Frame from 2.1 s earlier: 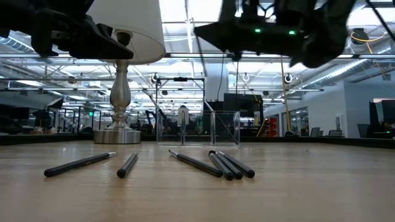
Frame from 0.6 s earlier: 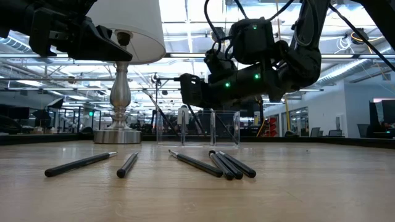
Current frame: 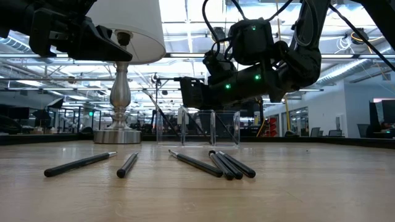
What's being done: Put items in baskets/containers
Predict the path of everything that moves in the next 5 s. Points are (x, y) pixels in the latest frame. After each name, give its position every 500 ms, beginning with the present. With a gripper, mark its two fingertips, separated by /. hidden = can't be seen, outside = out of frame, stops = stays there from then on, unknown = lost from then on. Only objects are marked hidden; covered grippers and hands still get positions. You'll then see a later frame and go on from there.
black makeup brush: (236, 163) (236, 163) (236, 163) (236, 163) (236, 163) (236, 163) (236, 163) (236, 162) (240, 161) (240, 161) (244, 160)
black makeup brush: (228, 165) (228, 165) (228, 165) (228, 165) (228, 165) (228, 165) (228, 165) (225, 165) (213, 164) stops
black round-tipped makeup brush: (220, 165) (220, 165) (220, 165) (220, 165) (220, 165) (220, 165) (220, 165) (217, 165) (204, 165) stops
black makeup brush: (196, 163) (196, 163) (196, 163) (196, 163) (196, 163) (196, 163) (196, 163) (194, 164) (184, 164) (175, 165) (175, 165)
robot's left gripper: (133, 58)/(131, 58) (133, 58)/(131, 58) (135, 51)/(134, 51) (138, 50)/(136, 50) (137, 52)/(136, 52) (137, 54)/(135, 54) (137, 54)/(135, 54) (137, 54)/(135, 54) (136, 55)/(135, 55) stops
robot's right gripper: (185, 106)/(188, 106) (179, 47)/(182, 47) (204, 90)/(204, 90) (215, 116)/(215, 116) (222, 142)/(222, 142) (217, 139)/(217, 139) (216, 147)/(216, 147) (227, 158)/(227, 158) (240, 165)/(240, 165) (218, 100)/(218, 101) (211, 125)/(225, 135)

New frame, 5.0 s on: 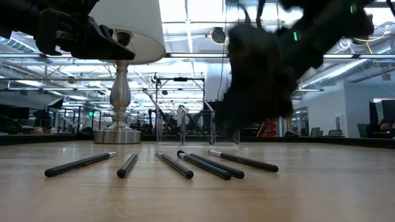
black makeup brush: (244, 160) (242, 161) (243, 157) (248, 148) (248, 116) (238, 49) (216, 70) (210, 85) (211, 96) (216, 112) (220, 121)
robot's right gripper: (211, 125)/(225, 135) (217, 164)/(232, 165) (248, 182)/(254, 177) (245, 181)/(245, 181) (209, 81)/(209, 81) (229, 40)/(229, 40) (202, 66)/(202, 66) (206, 78)/(206, 78) (206, 92)/(206, 92) (205, 99)/(206, 99) (204, 86)/(206, 86)

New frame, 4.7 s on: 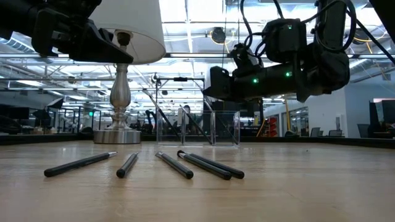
black makeup brush: (213, 164) (213, 164) (213, 164) (213, 164) (213, 164) (213, 164) (213, 164) (218, 163) (246, 159) (265, 154) (267, 150)
robot's left gripper: (134, 61)/(132, 61) (130, 57)/(128, 57) (102, 48)/(97, 47) (131, 59)/(128, 59) (180, 114)/(178, 114) (195, 140)/(194, 142) (193, 142)/(191, 144) (193, 143)/(192, 144) (195, 152)/(194, 154) (204, 146)/(203, 148) (208, 143)/(207, 144)
robot's right gripper: (205, 96)/(206, 97) (204, 65)/(205, 65) (237, 86)/(237, 86) (242, 102)/(242, 102) (253, 113)/(253, 113) (253, 108)/(253, 108) (249, 102)/(249, 102) (252, 102)/(252, 102) (251, 101)/(251, 101) (245, 90)/(245, 90) (297, 115)/(297, 115)

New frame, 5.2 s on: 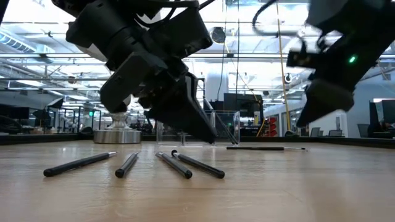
black makeup brush: (266, 149) (261, 148) (253, 150) (238, 150) (231, 150) (224, 150) (224, 149) (224, 150) (226, 150) (228, 150) (229, 150)
robot's left gripper: (215, 136)/(214, 138) (211, 139)/(210, 141) (210, 140)/(210, 141) (208, 137)/(208, 138) (205, 138)/(206, 139) (204, 140)/(205, 142) (193, 125)/(193, 126) (160, 84)/(160, 85) (153, 79)/(153, 79) (144, 78)/(143, 78) (143, 79)/(143, 79)
robot's right gripper: (298, 129)/(298, 129) (292, 158)/(292, 158) (278, 143)/(278, 143) (264, 152)/(264, 152) (224, 162)/(224, 162) (207, 158)/(207, 158) (216, 151)/(216, 151) (229, 135)/(225, 133) (219, 135)/(212, 130) (224, 159)/(215, 153) (218, 170)/(216, 168)

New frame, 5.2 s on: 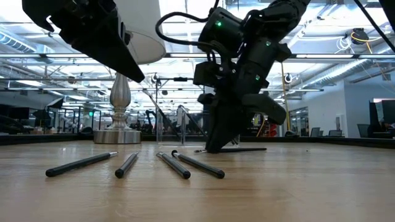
black makeup brush: (230, 150) (220, 97) (209, 44) (200, 1) (200, 2) (200, 3) (195, 5) (188, 9) (161, 10) (137, 24) (146, 54)
robot's left gripper: (143, 79)/(143, 79) (135, 28)/(135, 29) outside outside outside outside outside outside outside (137, 7)/(137, 6) (148, 42)/(148, 41)
robot's right gripper: (214, 168)/(214, 167) (183, 55)/(183, 55) outside outside outside outside outside outside outside outside (230, 38)/(229, 39)

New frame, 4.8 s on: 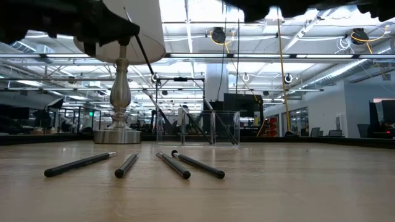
black makeup brush: (139, 41) (154, 69) (163, 92) (164, 104) (164, 115) stops
black round-tipped makeup brush: (198, 164) (198, 164) (198, 164) (198, 164) (198, 164) (198, 164) (198, 164) (198, 164) (198, 164) (198, 164) (213, 164)
robot's left gripper: (140, 31)/(140, 31) (155, 62)/(155, 62) (164, 86)/(165, 85) (163, 93)/(166, 91) (156, 35)/(158, 31) (132, 57)/(130, 53) (133, 70)/(131, 68) (133, 74)/(131, 72) (135, 74)/(134, 72) stops
robot's right gripper: outside (233, 50)/(233, 50) (239, 40)/(239, 40) (244, 30)/(243, 30) (245, 36)/(245, 37) (227, 53)/(227, 53) (166, 72)/(166, 72) (156, 121)/(163, 123) (154, 120)/(168, 124) (172, 131)/(187, 133) (174, 158)/(189, 157)

